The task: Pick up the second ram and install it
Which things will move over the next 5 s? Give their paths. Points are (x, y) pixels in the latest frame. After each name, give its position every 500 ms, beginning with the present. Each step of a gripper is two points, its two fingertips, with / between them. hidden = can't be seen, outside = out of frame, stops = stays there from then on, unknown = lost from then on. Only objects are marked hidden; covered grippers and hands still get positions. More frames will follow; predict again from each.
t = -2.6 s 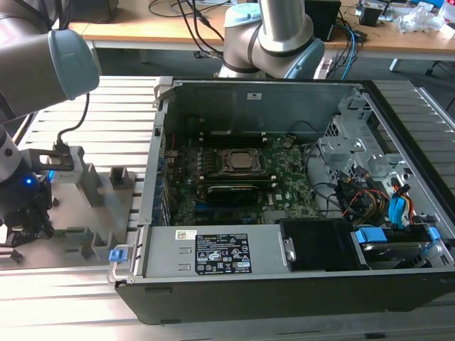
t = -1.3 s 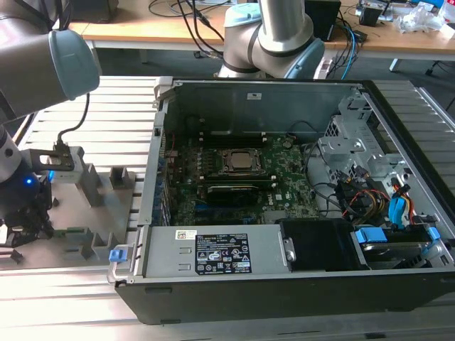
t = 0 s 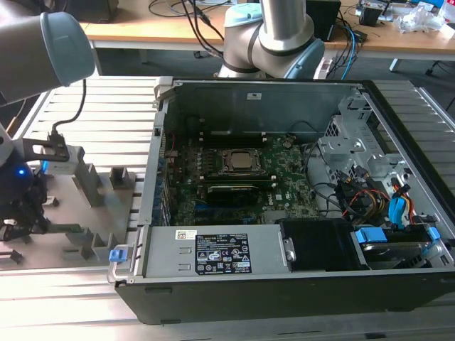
green RAM stick: (43, 229) (42, 228) (40, 227) (39, 225) (38, 224) (37, 223) (36, 221) (35, 219) (34, 217) (32, 215) (31, 214)
gripper: (46, 233)/(46, 235) (45, 231)/(44, 233) (44, 230)/(43, 232) (43, 229)/(42, 231) (42, 227)/(41, 229) (41, 226)/(40, 228) (40, 225)/(39, 227) (38, 223)/(37, 225) (37, 221)/(36, 224) (36, 220)/(35, 222) (34, 218)/(33, 220)

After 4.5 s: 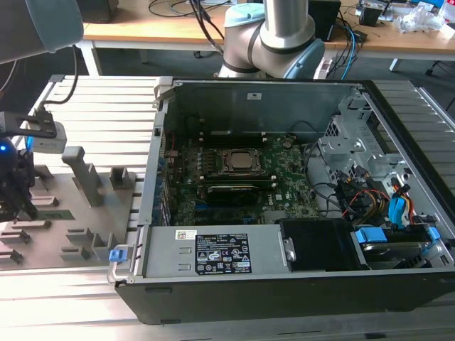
green RAM stick: (32, 215) (31, 214) (29, 211) (27, 209) (25, 207) (23, 205) (21, 201) (17, 197) (14, 193) (11, 190) (8, 186)
gripper: (36, 220)/(35, 222) (34, 218)/(33, 220) (33, 217)/(32, 219) (31, 215)/(30, 217) (29, 213)/(28, 215) (27, 211)/(26, 213) (24, 207)/(23, 209) (21, 203)/(20, 206) (18, 200)/(17, 202) (15, 197)/(14, 199) (12, 194)/(11, 196)

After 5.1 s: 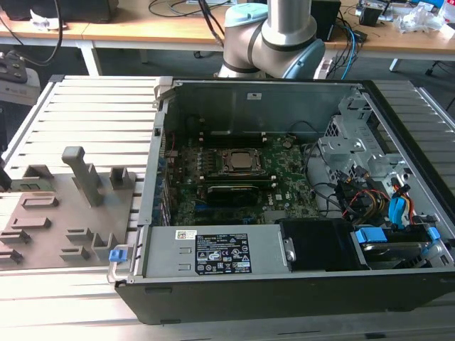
green RAM stick: (8, 185) (5, 182) (3, 177) (1, 170) (0, 161) (0, 152) (0, 135) (0, 122) stops
gripper: (12, 194)/(11, 196) (9, 190)/(8, 192) (6, 186)/(5, 189) outside (2, 171)/(1, 173) (5, 160)/(4, 162) (3, 150)/(2, 152) outside outside outside outside

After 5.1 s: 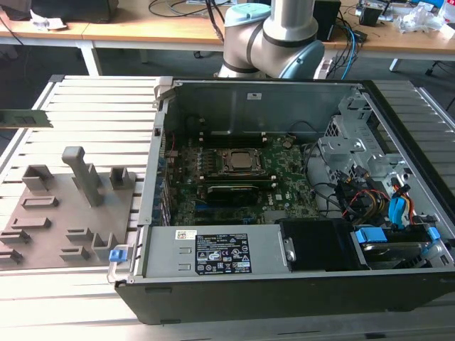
green RAM stick: (0, 119) (12, 119) (24, 119) (36, 119) (50, 119) (67, 119) (84, 119) (100, 119) (111, 119) (130, 119) (143, 119)
gripper: (2, 130)/(1, 132) (22, 130)/(21, 132) (34, 130)/(33, 132) (48, 129)/(47, 132) (62, 129)/(61, 131) (77, 129)/(76, 131) (94, 129)/(94, 131) (107, 129)/(106, 131) (118, 129)/(117, 131) (132, 128)/(131, 130) (147, 128)/(146, 130)

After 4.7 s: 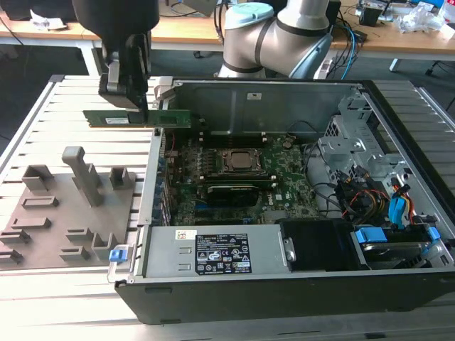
green RAM stick: (138, 119) (145, 119) (154, 119) (164, 119) (196, 117) (214, 125) (221, 131) (225, 136) (228, 143) (231, 147) (240, 142)
gripper: (138, 128)/(138, 130) (149, 128)/(149, 130) (157, 128)/(157, 130) (168, 127)/(167, 129) (198, 124)/(197, 125) (217, 133)/(217, 135) (220, 137)/(220, 139) (224, 142)/(224, 144) (226, 148)/(226, 150) (230, 153)/(230, 155) (248, 143)/(248, 145)

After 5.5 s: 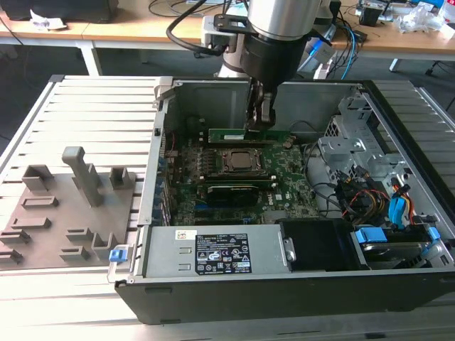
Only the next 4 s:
green RAM stick: (249, 137) (249, 137) (249, 137) (249, 139) (248, 141) (248, 144) (247, 146) (247, 148) (247, 150)
gripper: (248, 141)/(248, 142) (248, 141)/(248, 142) (248, 141)/(248, 142) (248, 143)/(248, 145) (247, 146)/(247, 148) (247, 148)/(247, 150) (247, 150)/(247, 151) (247, 151)/(247, 153) (246, 154)/(246, 155)

